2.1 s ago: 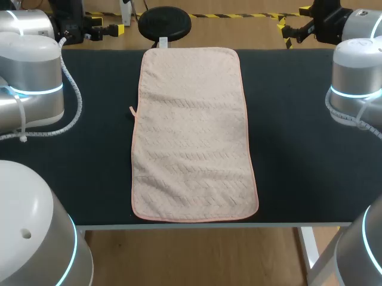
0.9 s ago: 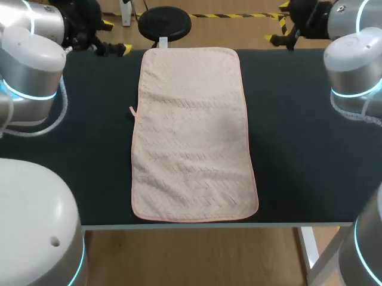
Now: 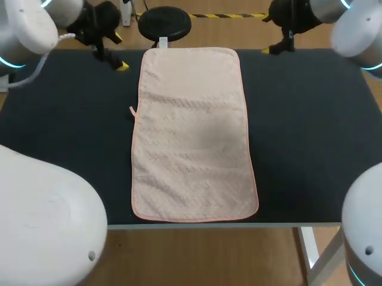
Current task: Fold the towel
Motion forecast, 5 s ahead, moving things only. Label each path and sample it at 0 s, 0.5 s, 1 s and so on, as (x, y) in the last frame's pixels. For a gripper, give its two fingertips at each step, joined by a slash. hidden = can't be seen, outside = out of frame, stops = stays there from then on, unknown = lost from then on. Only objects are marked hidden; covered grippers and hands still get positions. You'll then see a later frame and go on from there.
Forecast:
robot's left gripper: (122, 43)/(128, 66) (137, 69)/(136, 90) (141, 84)/(141, 103) (147, 88)/(145, 108) (151, 95)/(149, 114) (151, 96)/(149, 115) (152, 104)/(150, 123) (153, 105)/(151, 124) (153, 107)/(151, 125) (153, 107)/(151, 125) (152, 113)/(152, 120)
robot's right gripper: (262, 52)/(262, 25) (246, 76)/(243, 51) (241, 93)/(239, 71) (239, 104)/(237, 84) (238, 108)/(234, 88) (238, 111)/(234, 92) (235, 118)/(233, 99) (236, 120)/(233, 101) (236, 125)/(233, 106) (236, 127)/(234, 108) (236, 122)/(235, 113)

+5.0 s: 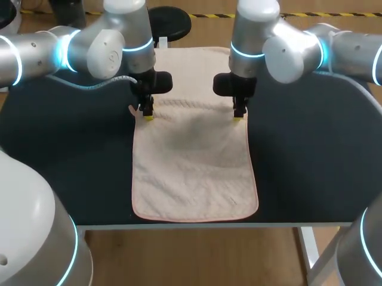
pink towel: (193, 136) (193, 133) (193, 128) (193, 107) (193, 62) (194, 32) (195, 48) (196, 84) (197, 99) (199, 98) (198, 95)
robot's left gripper: (152, 113)/(152, 120) (153, 110)/(153, 111) (151, 89)/(151, 90) (146, 50)/(146, 50) (141, 1)/(141, 1) outside (144, 22)/(144, 23) (148, 76)/(148, 77) (154, 92)/(154, 92) (158, 82)/(158, 82) (156, 78)/(156, 79)
robot's right gripper: (236, 122)/(235, 113) (236, 111)/(236, 111) (239, 92)/(239, 91) (241, 52)/(241, 51) (246, 3)/(246, 3) outside (246, 15)/(246, 14) (249, 68)/(249, 68) (248, 89)/(248, 89) (246, 84)/(246, 83) (243, 78)/(243, 78)

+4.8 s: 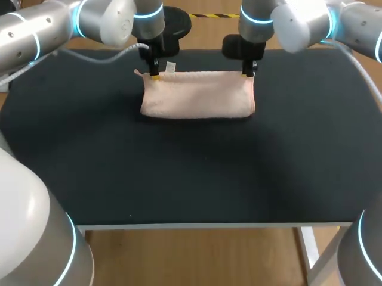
robot's left gripper: (156, 78)/(156, 78) (156, 77)/(156, 77) (154, 69)/(156, 78) (146, 63)/(145, 81) (130, 71)/(128, 88) stops
robot's right gripper: (244, 78)/(244, 77) (243, 77)/(243, 76) (241, 77)/(242, 66) (242, 81)/(244, 59) (243, 87)/(245, 65) (246, 90)/(245, 67) (246, 89)/(245, 66) (244, 87)/(245, 65) (247, 87)/(258, 69) (248, 92)/(264, 84) (239, 91)/(255, 96)

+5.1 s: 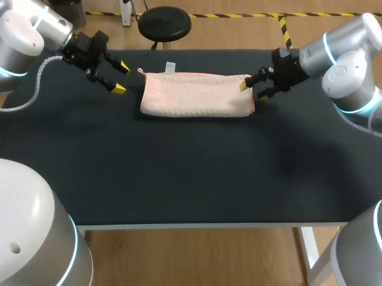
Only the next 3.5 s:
pink towel: (198, 95) (198, 95) (198, 95) (198, 95) (197, 95) (193, 93) (178, 91) (169, 90)
robot's right gripper: (239, 90)/(254, 97) (237, 90)/(252, 98) (233, 90)/(248, 98) (227, 90)/(242, 99) (231, 92)/(239, 96) (221, 80)/(222, 81) (180, 67)/(182, 67) (149, 73)/(153, 74)

